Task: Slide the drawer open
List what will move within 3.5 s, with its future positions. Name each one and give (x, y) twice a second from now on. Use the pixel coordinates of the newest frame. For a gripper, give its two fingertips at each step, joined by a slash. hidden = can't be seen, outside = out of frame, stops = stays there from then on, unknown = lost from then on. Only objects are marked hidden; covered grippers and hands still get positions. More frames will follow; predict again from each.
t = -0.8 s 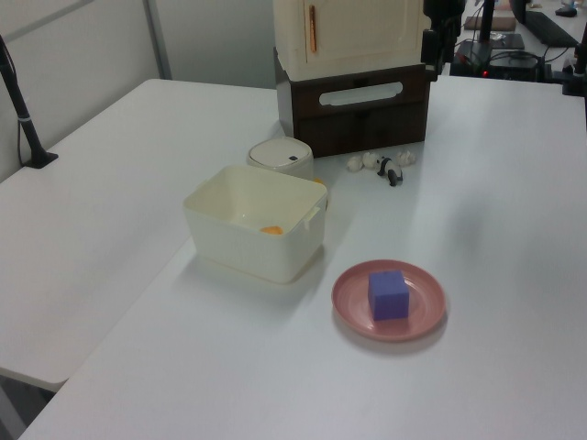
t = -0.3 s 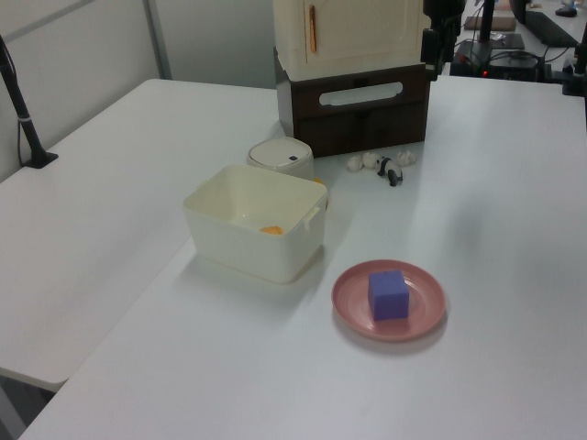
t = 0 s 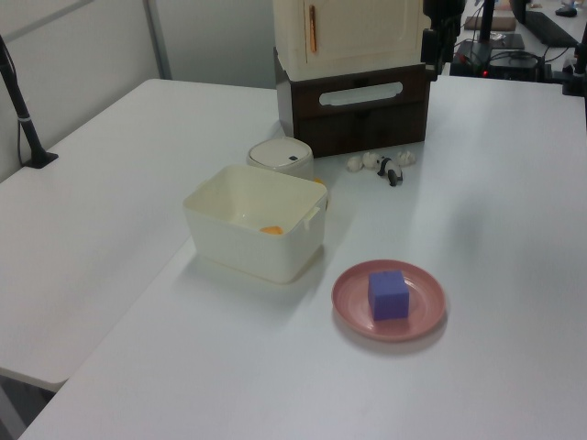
brown drawer with white handle: (360, 92) (360, 92) (360, 92) (360, 92) (362, 94) (368, 104) (372, 112) (372, 114)
gripper: (446, 62)/(432, 79) (402, 73)/(402, 92) (373, 88)/(373, 110) (369, 92)/(366, 114) (368, 94)/(365, 111) (379, 121)/(379, 125) (385, 124)/(384, 135) (401, 100)/(392, 120)

